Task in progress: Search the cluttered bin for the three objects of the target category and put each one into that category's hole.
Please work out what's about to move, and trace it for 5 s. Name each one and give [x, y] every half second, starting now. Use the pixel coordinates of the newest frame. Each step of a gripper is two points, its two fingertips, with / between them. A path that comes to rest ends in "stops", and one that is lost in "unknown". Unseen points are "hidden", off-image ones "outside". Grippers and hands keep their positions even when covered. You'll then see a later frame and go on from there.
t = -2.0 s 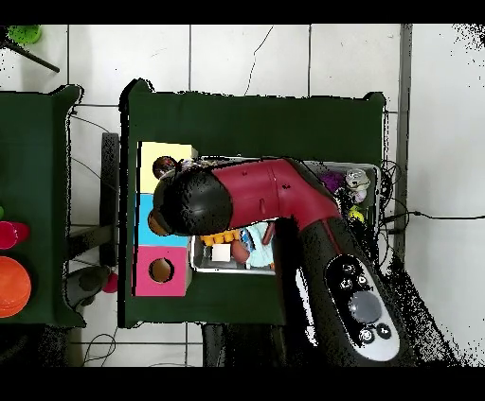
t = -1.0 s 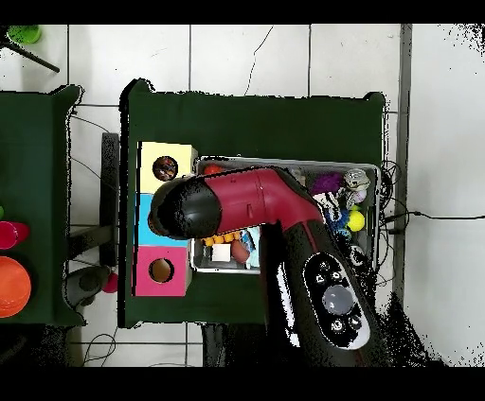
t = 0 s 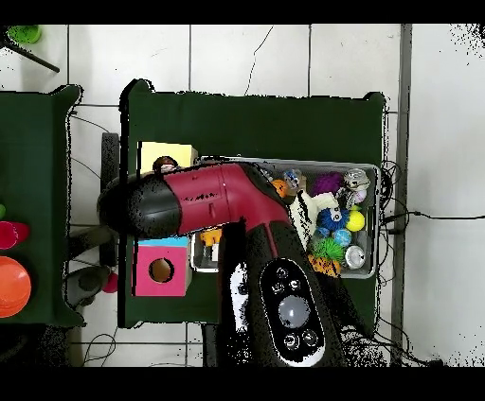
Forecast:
multicolored rope toy: [171, 174] [164, 173] hidden hidden hidden [161, 148] [164, 149] hidden hidden hidden hidden
gripper: [172, 180]/[172, 180] [167, 183]/[167, 183] [164, 181]/[164, 181] [159, 170]/[159, 170] [160, 156]/[160, 156] [171, 157]/[171, 157] [174, 162]/[174, 162] [166, 166]/[166, 166] [163, 166]/[163, 166] [168, 166]/[168, 166] [169, 162]/[169, 162]

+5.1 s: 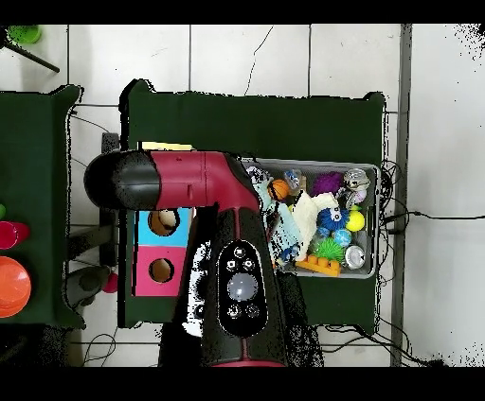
gripper: [169, 163]/[169, 163] [166, 160]/[166, 160] [157, 158]/[157, 158] [153, 158]/[153, 158] [158, 160]/[158, 160] [161, 159]/[161, 159] [167, 158]/[167, 158] [158, 156]/[175, 155] stops

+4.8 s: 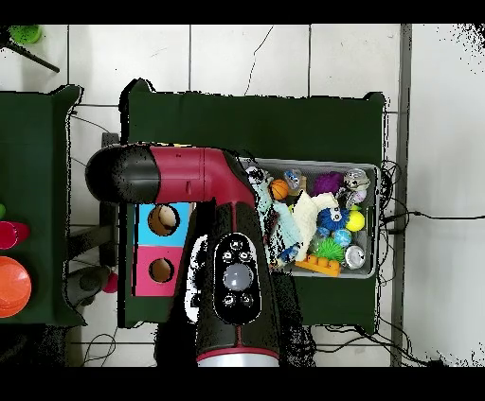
gripper: [158, 155]/[175, 154] [158, 155]/[175, 154] [157, 154]/[175, 153] [154, 150]/[173, 149] [162, 148]/[163, 148] [163, 149]/[163, 149] [166, 149]/[166, 149] [168, 148]/[168, 148] [171, 146]/[171, 146] stops

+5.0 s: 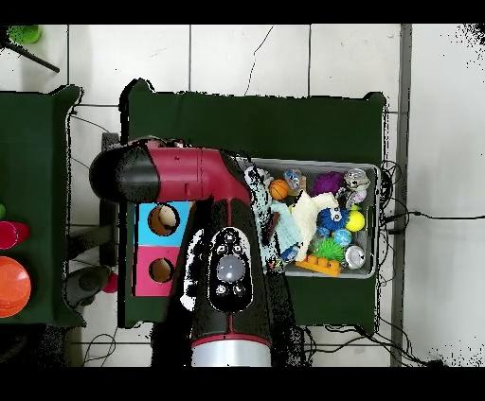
gripper: [169, 143]/[169, 143] [168, 144]/[168, 144] [168, 143]/[168, 143] [166, 144]/[166, 144] [166, 146]/[166, 146] [166, 151]/[166, 151] [166, 152]/[166, 152] [157, 155]/[157, 155] [154, 163]/[154, 163] [153, 171]/[153, 171] [156, 177]/[156, 177]

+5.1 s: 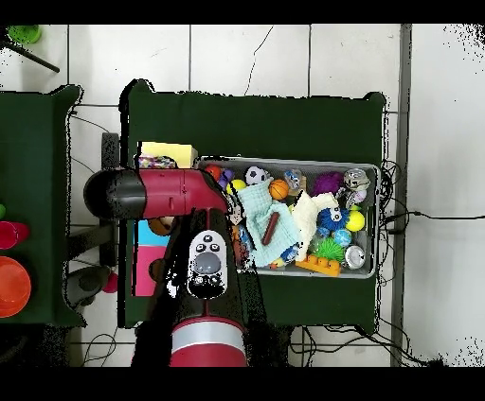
multicolored rope toy: [157, 163] [161, 163] [165, 162] [169, 164] [171, 162] [171, 162] [168, 160] hidden hidden hidden hidden
gripper: [157, 179]/[157, 179] [164, 181]/[164, 181] [172, 173]/[172, 173] [176, 159]/[176, 159] [178, 155]/[178, 155] [177, 161]/[177, 161] [170, 180]/[170, 180] [174, 174]/[174, 174] [178, 158]/[178, 158] [178, 156]/[178, 156] [176, 155]/[176, 155]

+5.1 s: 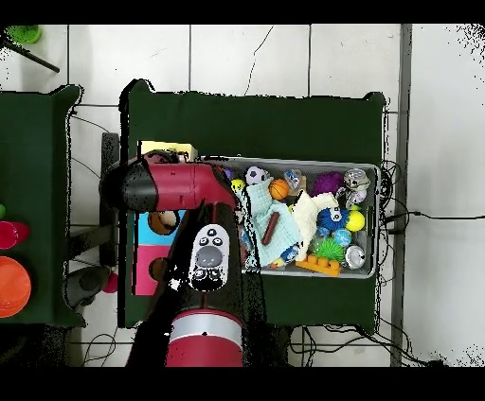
gripper: [175, 154]/[175, 154] [174, 152]/[174, 152] [174, 153]/[174, 153] [174, 153]/[174, 153] [174, 153]/[174, 153] [174, 153]/[174, 153] [175, 157]/[175, 157] [172, 167]/[172, 167] [162, 172]/[162, 172] [165, 172]/[165, 172] [167, 166]/[167, 166]

